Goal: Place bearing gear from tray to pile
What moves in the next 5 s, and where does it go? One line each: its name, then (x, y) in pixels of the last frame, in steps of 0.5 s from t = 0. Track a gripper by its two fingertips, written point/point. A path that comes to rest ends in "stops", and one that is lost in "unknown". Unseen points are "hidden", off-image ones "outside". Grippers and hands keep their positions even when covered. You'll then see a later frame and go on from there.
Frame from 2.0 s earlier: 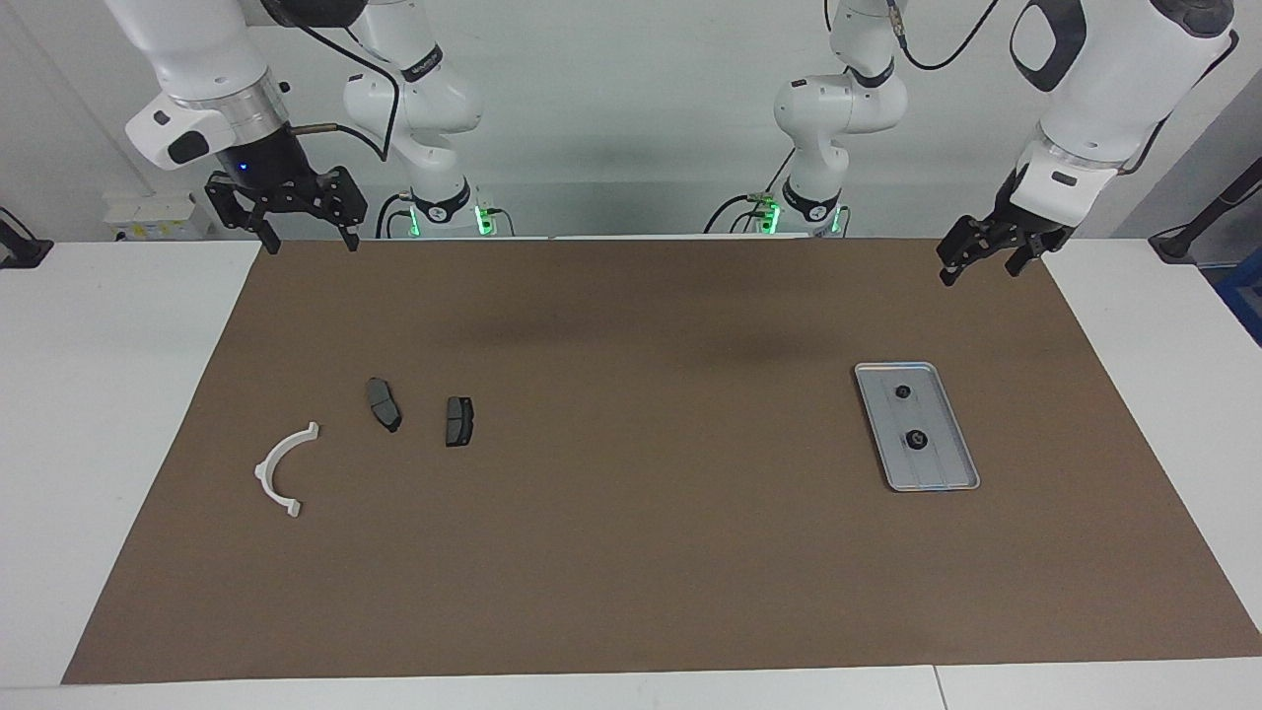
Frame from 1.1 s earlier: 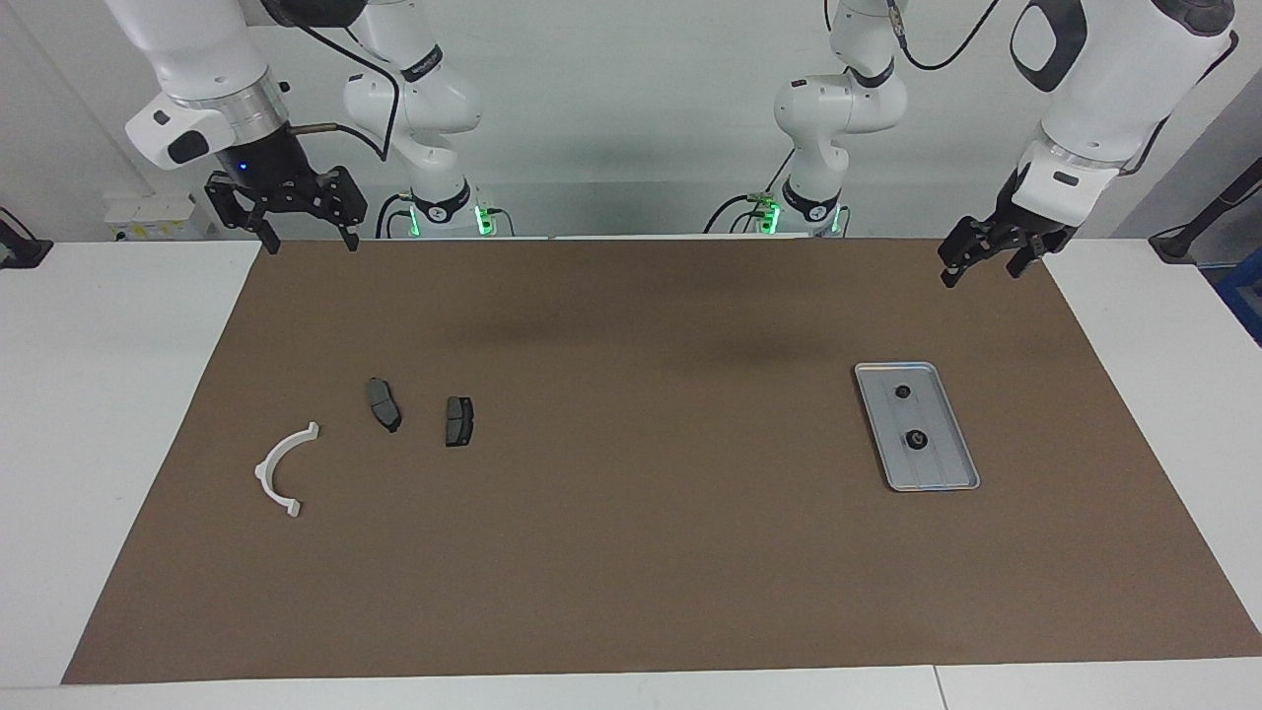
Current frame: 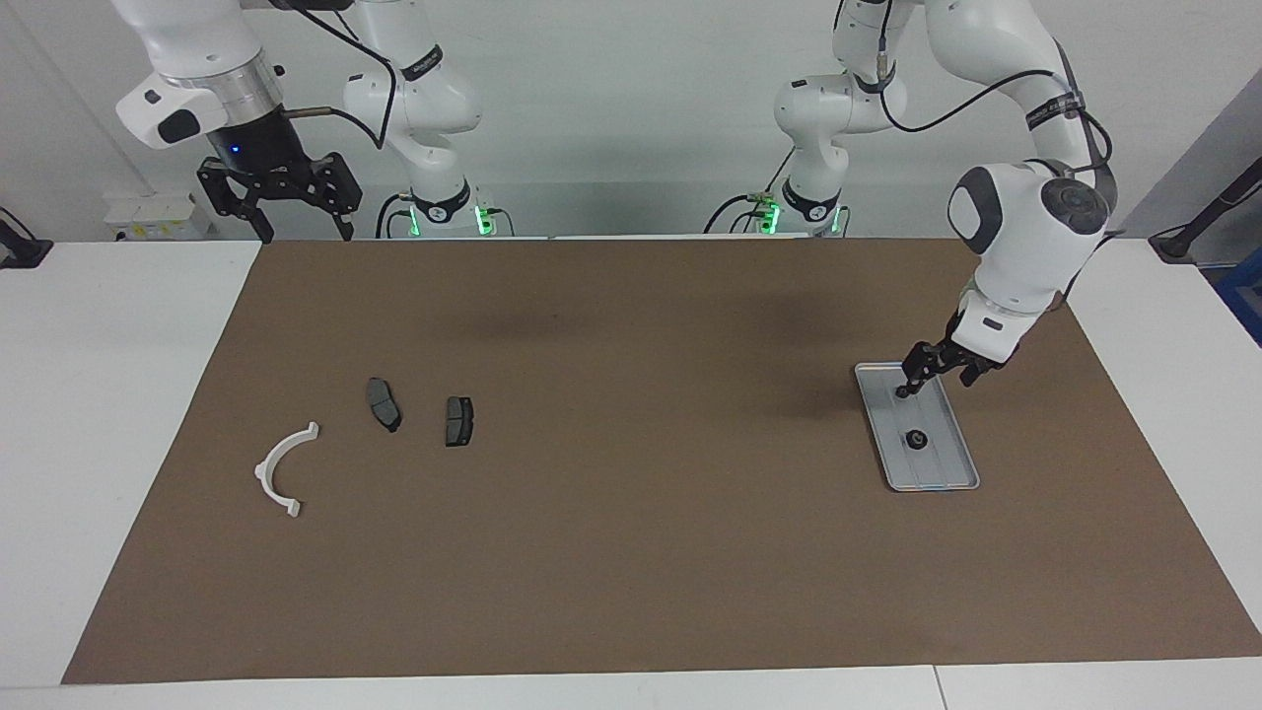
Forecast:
larger black bearing gear: (917, 438) (917, 438) (917, 438) (917, 438) (917, 438) (890, 437) (795, 432) (701, 427) (676, 434) stops
robot's left gripper: (916, 389)/(967, 381) (907, 423)/(939, 418) (907, 436)/(938, 431) (907, 443)/(937, 438) (905, 447)/(935, 442) (910, 446)/(928, 442) (821, 438)/(839, 431) (688, 430)/(705, 421) (679, 439)/(695, 430) (674, 445)/(690, 436) (701, 445)/(737, 424)
robot's right gripper: (271, 239)/(345, 236) (269, 227)/(344, 225) (288, 227)/(363, 223) (308, 228)/(383, 221) (321, 230)/(396, 223) (323, 230)/(397, 223) (323, 230)/(397, 222) (323, 230)/(397, 222) (322, 230)/(396, 223) (326, 229)/(399, 222) (337, 239)/(408, 236)

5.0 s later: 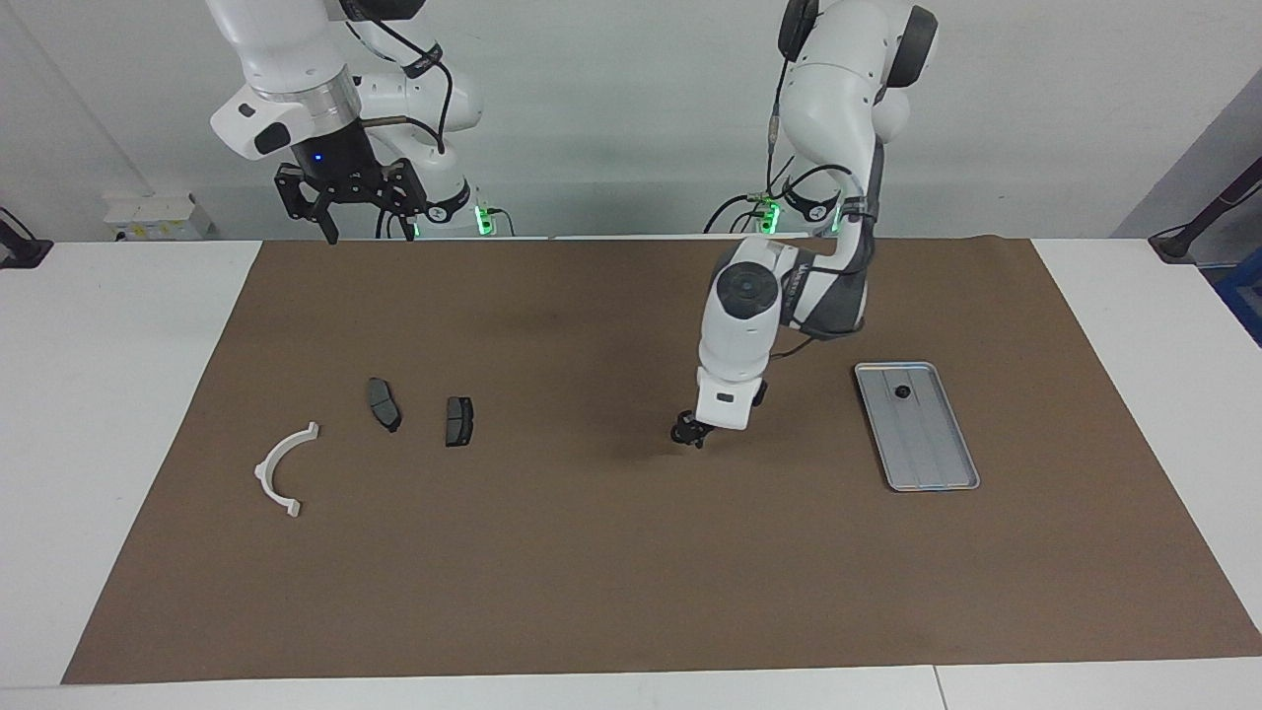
larger black bearing gear: (680, 434) (680, 434) (680, 434) (680, 434) (680, 434) (680, 434) (680, 434) (680, 434) (682, 434) (683, 435) (633, 433)
robot's left gripper: (701, 445)/(737, 424) (842, 415)/(893, 401) (904, 406)/(942, 403) (893, 391)/(929, 389) (895, 395)/(926, 393) (894, 395)/(925, 392) (893, 393)/(919, 391) stops
robot's right gripper: (337, 239)/(408, 236) (436, 254)/(499, 263) (559, 301)/(613, 318) (631, 351)/(682, 372) (647, 395)/(695, 419) (653, 411)/(700, 436) (659, 421)/(701, 443) (668, 428)/(706, 448) (667, 429)/(703, 448) (678, 435)/(696, 444) (644, 429)/(663, 438)

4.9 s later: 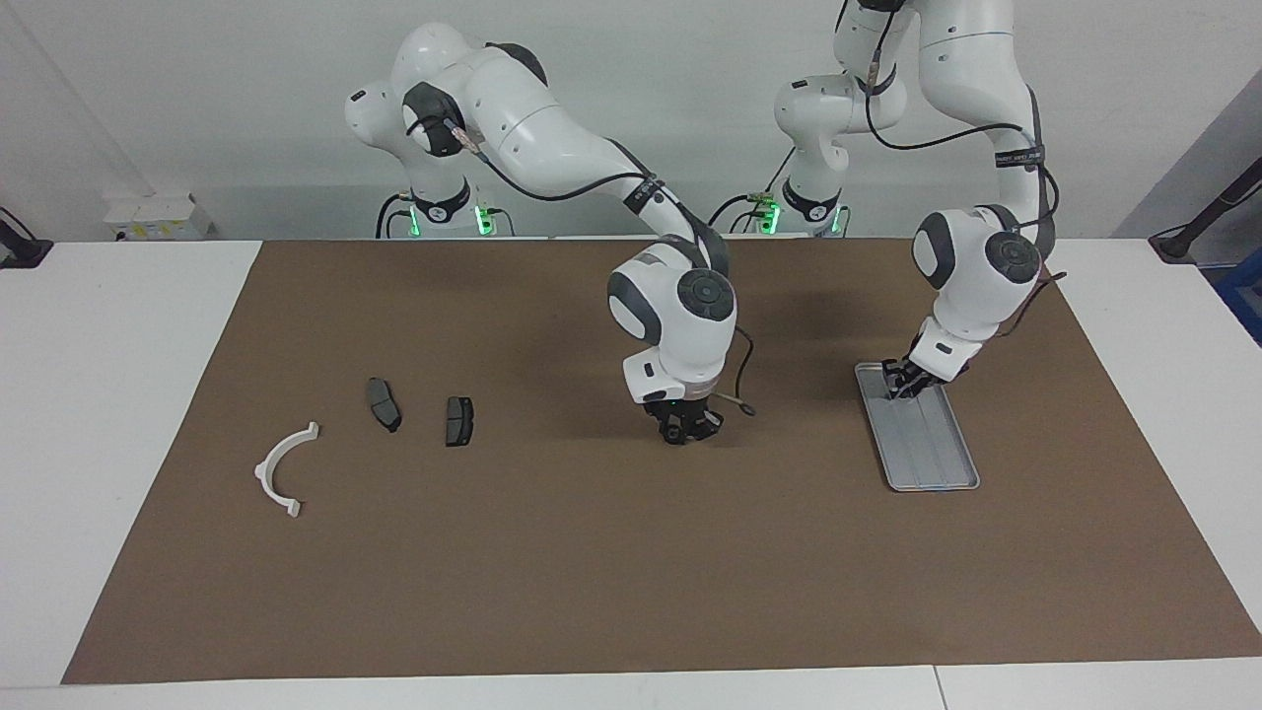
larger black bearing gear: (674, 434) (521, 431) (402, 451) (367, 496) (374, 516) stops
smaller black bearing gear: (901, 391) (862, 397) (781, 406) (684, 430) (682, 439) stops
robot's left gripper: (894, 397)/(915, 394) (895, 398)/(907, 396) (773, 400)/(785, 396) (686, 435)/(697, 430) (682, 444)/(693, 438) (681, 448)/(692, 443) (739, 461)/(780, 435) (901, 382)/(952, 361) (961, 313)/(1016, 297) (955, 293)/(1011, 278) (950, 278)/(1007, 265)
robot's right gripper: (664, 432)/(682, 441) (528, 413)/(551, 418) (381, 448)/(407, 447) (356, 496)/(380, 494) (363, 518)/(386, 515) (366, 524)/(391, 522) (359, 487)/(423, 479) (517, 362)/(578, 375) (621, 347)/(673, 368) (645, 391)/(692, 413) (654, 407)/(702, 429)

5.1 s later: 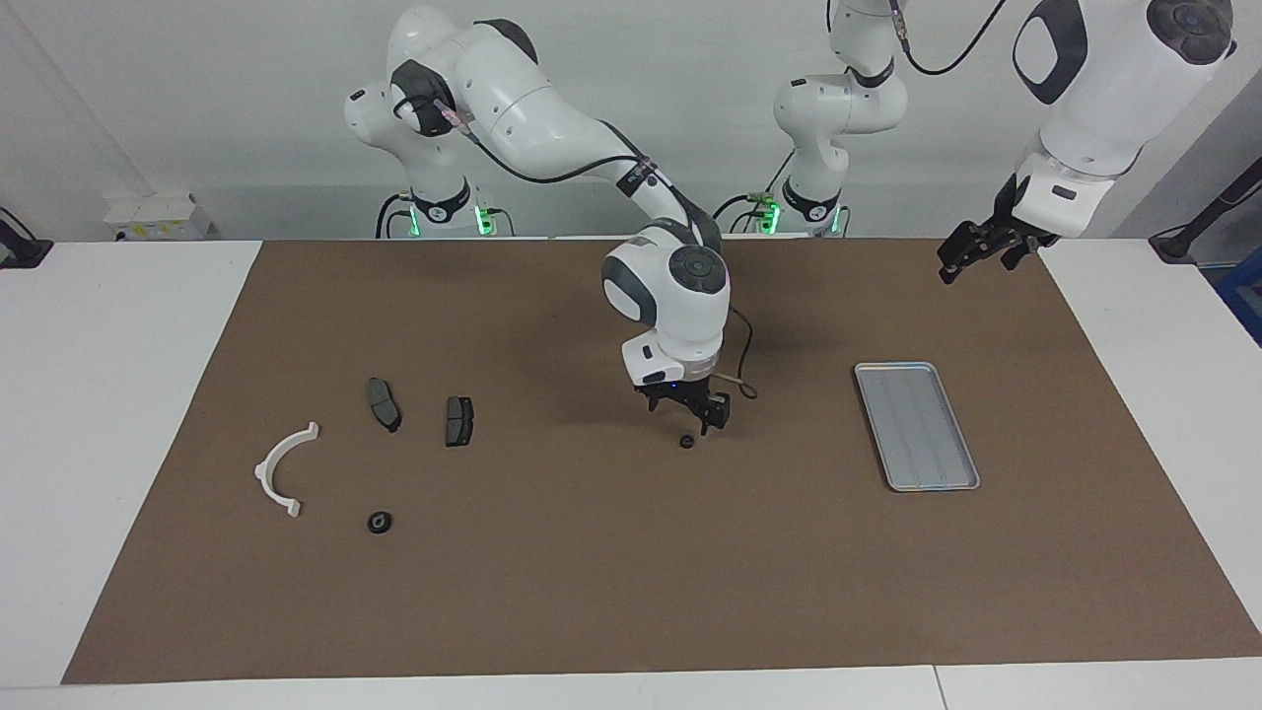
smaller black bearing gear: (686, 442) (686, 442) (686, 442) (686, 442) (611, 451) (475, 488) (425, 518) (451, 515) stops
robot's right gripper: (655, 411)/(702, 433) (656, 426)/(703, 448) (665, 434)/(697, 449) (677, 441)/(689, 447) (612, 449)/(627, 454) (444, 489)/(461, 490) (417, 520)/(433, 519) (448, 515)/(463, 515) (445, 515)/(469, 516) (414, 470)/(477, 472) (371, 413)/(441, 414)

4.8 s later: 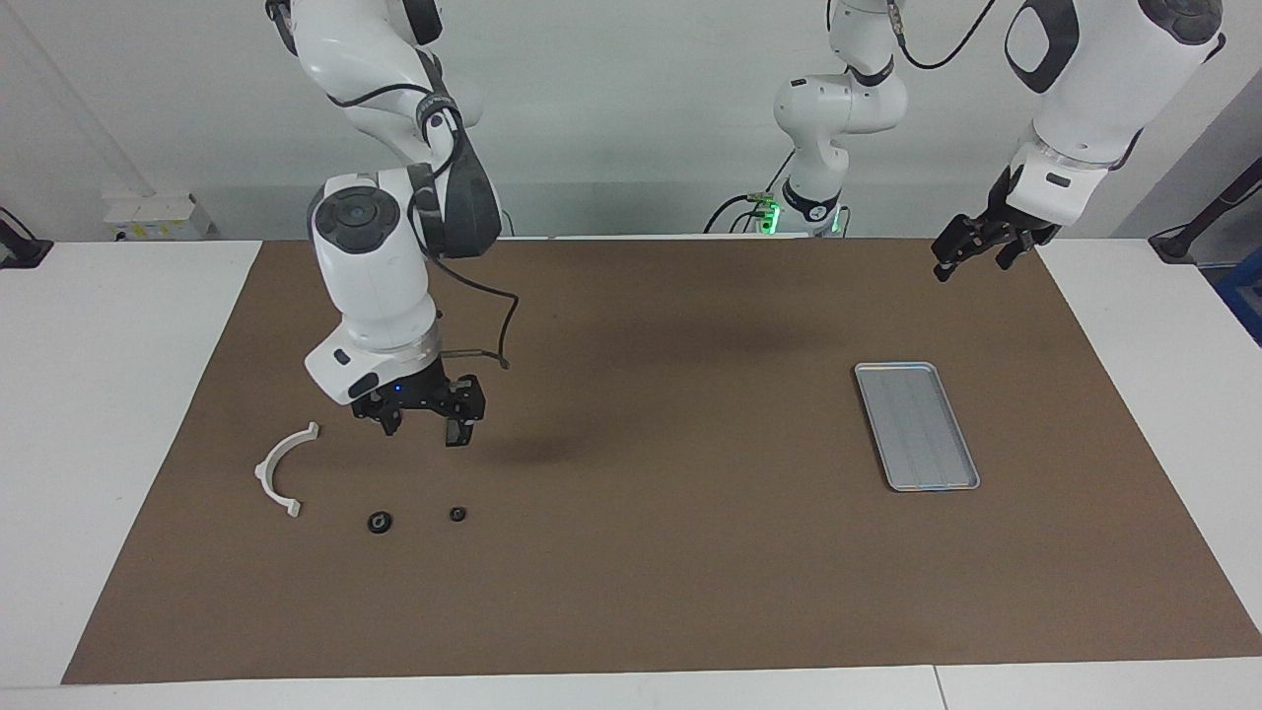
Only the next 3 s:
robot's right gripper: (393, 430)/(461, 432) (338, 373)/(411, 371) (310, 274)/(385, 272) (303, 239)/(375, 239) stops

